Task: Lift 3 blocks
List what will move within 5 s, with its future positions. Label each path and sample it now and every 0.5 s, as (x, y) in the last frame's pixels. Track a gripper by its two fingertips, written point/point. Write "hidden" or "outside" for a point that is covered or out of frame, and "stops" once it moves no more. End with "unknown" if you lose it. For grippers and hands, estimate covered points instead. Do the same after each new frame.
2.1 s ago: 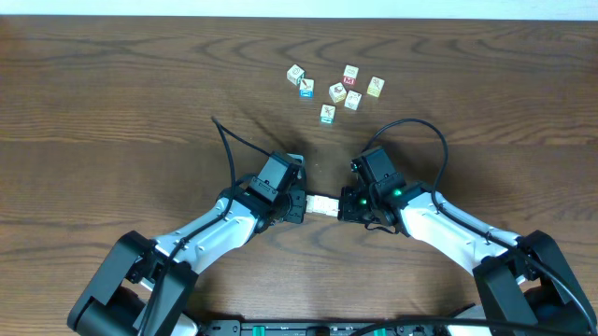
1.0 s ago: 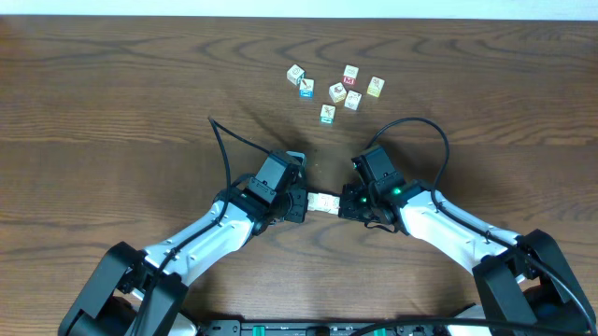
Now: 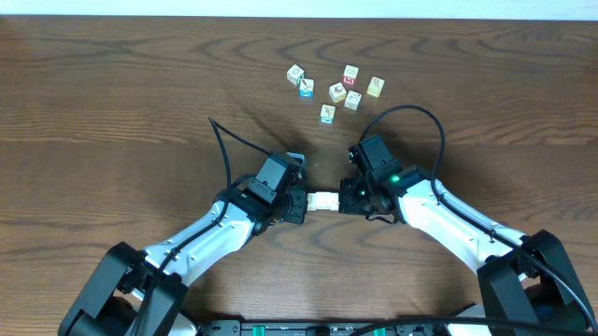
white wooden letter block: (309, 202) (310, 200) (311, 198) (311, 197) (311, 195) (311, 192) (312, 191) (312, 190) (313, 187) (315, 183) (315, 182)
white wooden letter block: (323, 201) (324, 199) (325, 197) (325, 196) (326, 194) (326, 191) (327, 189) (327, 189) (328, 186) (330, 182) (330, 181)
white wooden letter block: (338, 202) (339, 200) (339, 199) (339, 197) (340, 195) (340, 192) (341, 190) (342, 189) (343, 187) stops
robot's left gripper: (303, 200)/(304, 200) (302, 201)/(304, 201) (304, 196)/(306, 196) (305, 196)/(306, 196) (305, 195)/(306, 195) (305, 191)/(306, 192) (306, 188)/(307, 189) (306, 188)/(307, 189) (308, 183)/(309, 184) stops
robot's right gripper: (343, 202)/(343, 202) (343, 200)/(343, 200) (344, 199)/(344, 199) (345, 198)/(345, 198) (345, 195)/(345, 195) (345, 193)/(345, 193) (346, 191)/(346, 191) (346, 190)/(346, 190) (348, 186)/(348, 186) stops

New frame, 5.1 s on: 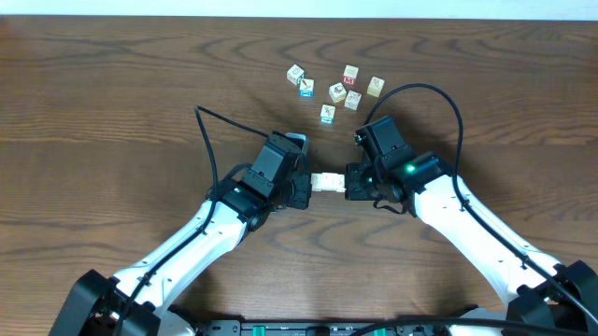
white wooden letter block: (315, 182) (314, 180) (314, 179) (315, 175) (314, 175) (314, 172) stops
white wooden letter block: (330, 181) (329, 179) (330, 178) (331, 175) (330, 174) (330, 171) stops
white wooden letter block: (345, 183) (344, 181) (345, 179) (346, 176) (346, 175) stops
robot's left gripper: (308, 180)/(310, 180) (308, 178)/(309, 178) (308, 177)/(309, 178) (309, 174)/(310, 174) (309, 173)/(310, 173) (308, 170)/(309, 170) stops
robot's right gripper: (350, 185)/(350, 185) (350, 183)/(350, 183) (350, 181)/(350, 181) (350, 178)/(350, 178) (351, 176)/(351, 176) stops

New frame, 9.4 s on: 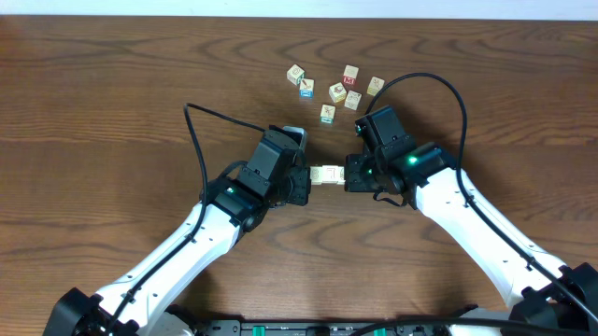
white wooden letter block: (315, 175) (314, 176) (314, 177) (314, 179) (314, 181) (314, 181) (314, 181) (313, 183) (313, 184) (314, 185) (316, 189)
white wooden letter block: (330, 175) (329, 175) (329, 175) (329, 178) (329, 179) (328, 180) (328, 180) (327, 181) (327, 181) (328, 183) (330, 188)
white wooden letter block: (345, 175) (344, 176) (344, 176) (343, 179) (343, 180) (342, 181) (342, 181) (341, 182) (341, 180) (342, 184) (344, 189)
robot's left gripper: (308, 173)/(309, 174) (308, 174)/(309, 174) (308, 176)/(309, 176) (307, 178)/(309, 178) (308, 182)/(310, 182) (309, 180)/(310, 180) (307, 180)/(308, 180) (307, 182)/(309, 182) stops
robot's right gripper: (351, 176)/(351, 176) (351, 176)/(351, 176) (351, 176)/(351, 176) (350, 180)/(350, 180) (351, 180)/(351, 180) (351, 180)/(351, 180) (348, 182)/(348, 182) (348, 183)/(348, 183) (348, 178)/(348, 178) (348, 180)/(348, 180) (349, 189)/(349, 189)

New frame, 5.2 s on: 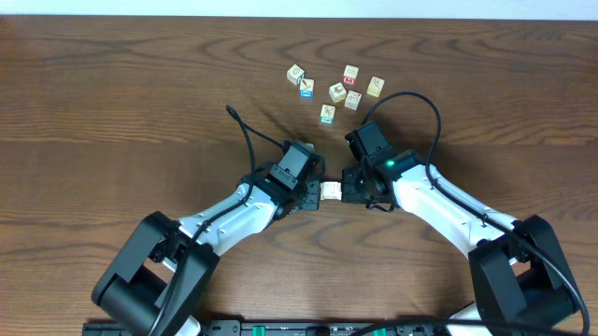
robot's left gripper: (311, 190)/(313, 190) (311, 191)/(312, 192) (309, 194)/(310, 194) (288, 160)/(294, 160) (258, 124)/(290, 126) (256, 115)/(289, 117) (218, 82)/(253, 80) (141, 101)/(190, 103) (111, 169)/(159, 165) (132, 184)/(172, 176) (140, 195)/(177, 185)
robot's right gripper: (351, 192)/(351, 192) (351, 196)/(351, 196) (352, 194)/(352, 194) (353, 166)/(355, 166) (340, 124)/(381, 117) (348, 131)/(390, 125) stops

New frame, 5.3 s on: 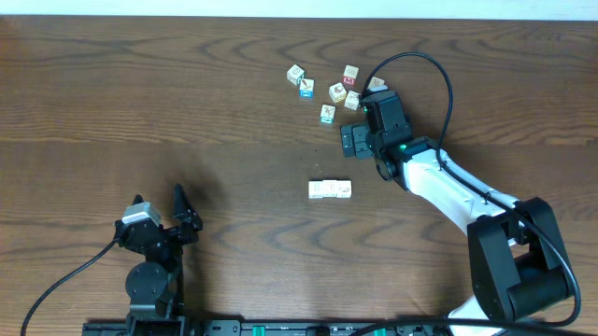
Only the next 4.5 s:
robot's right gripper: (348, 131)/(390, 125) (348, 131)/(390, 125) (343, 121)/(388, 111) (378, 118)/(430, 113) (438, 143)/(497, 141) (449, 176)/(507, 177) (446, 186)/(500, 189) (448, 189)/(501, 193) stops

